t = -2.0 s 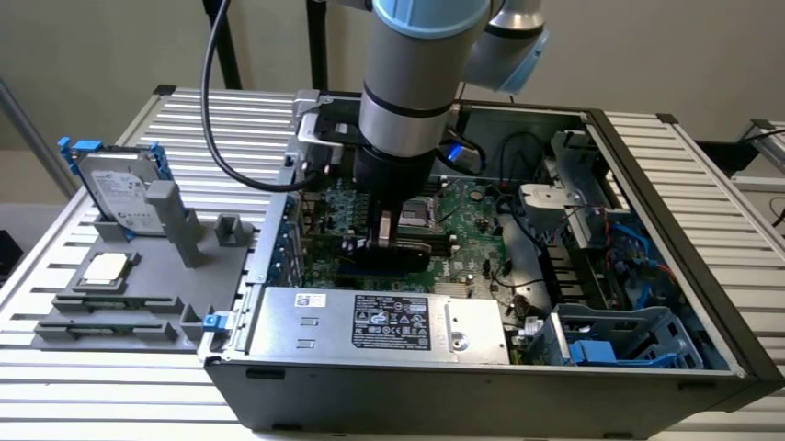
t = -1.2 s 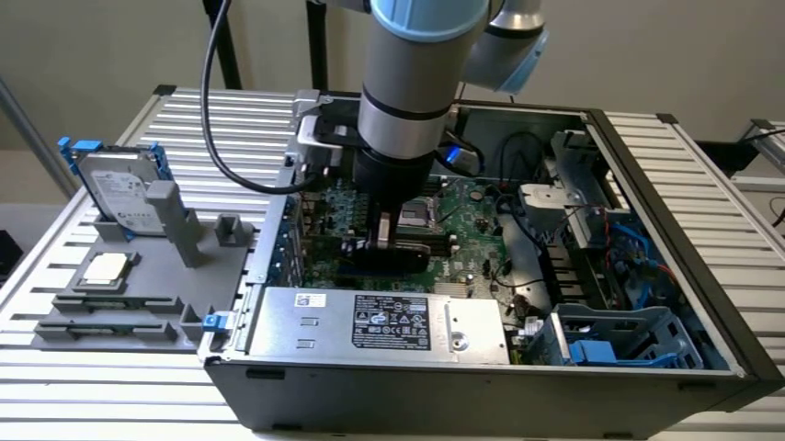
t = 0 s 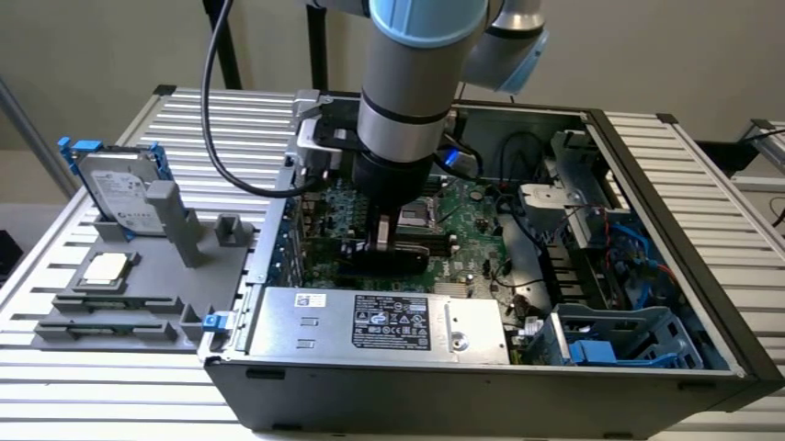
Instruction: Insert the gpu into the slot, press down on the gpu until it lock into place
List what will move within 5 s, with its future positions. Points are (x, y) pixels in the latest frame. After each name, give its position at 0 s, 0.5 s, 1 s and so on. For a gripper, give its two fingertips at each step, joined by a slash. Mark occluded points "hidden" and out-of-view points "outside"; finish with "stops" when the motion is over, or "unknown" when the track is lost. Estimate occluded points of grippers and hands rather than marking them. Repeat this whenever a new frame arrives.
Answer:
gripper: (374, 245)/(373, 256) (374, 242)/(373, 255) (374, 229)/(373, 245) (374, 221)/(374, 236) (374, 228)/(374, 229) (374, 228)/(374, 228) (374, 228)/(374, 228) (374, 228)/(374, 228) (371, 229)/(371, 230) (371, 231)/(371, 232) (371, 236)/(371, 236)

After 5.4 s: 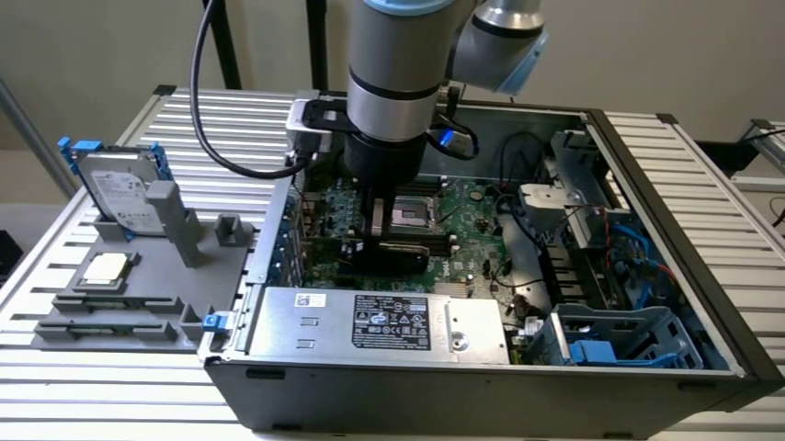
gripper: (371, 237)/(371, 238) (371, 239)/(371, 239) (371, 237)/(371, 237) (366, 235)/(366, 235) (360, 234)/(360, 235) (353, 234)/(353, 234) (348, 234)/(348, 234) (343, 234)/(343, 234) (339, 234)/(339, 234) (334, 234)/(334, 234) (329, 233)/(329, 233)

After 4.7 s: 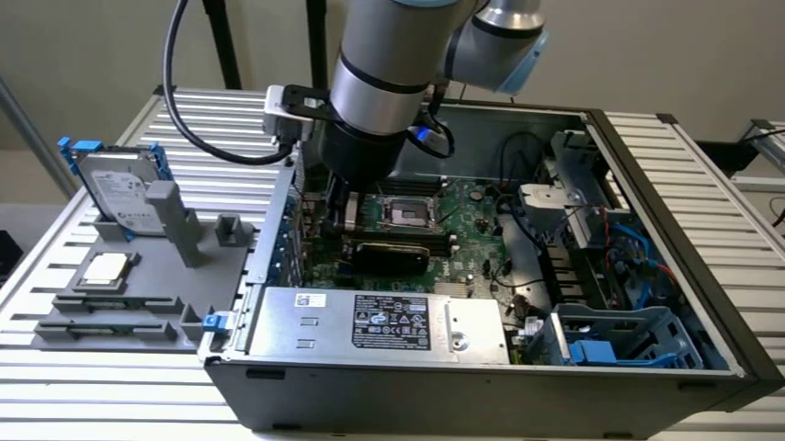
gripper: (332, 233)/(332, 234) (327, 233)/(327, 233) (323, 229)/(323, 230) (320, 228)/(320, 229) (314, 227)/(314, 228) (313, 224)/(313, 225) stops

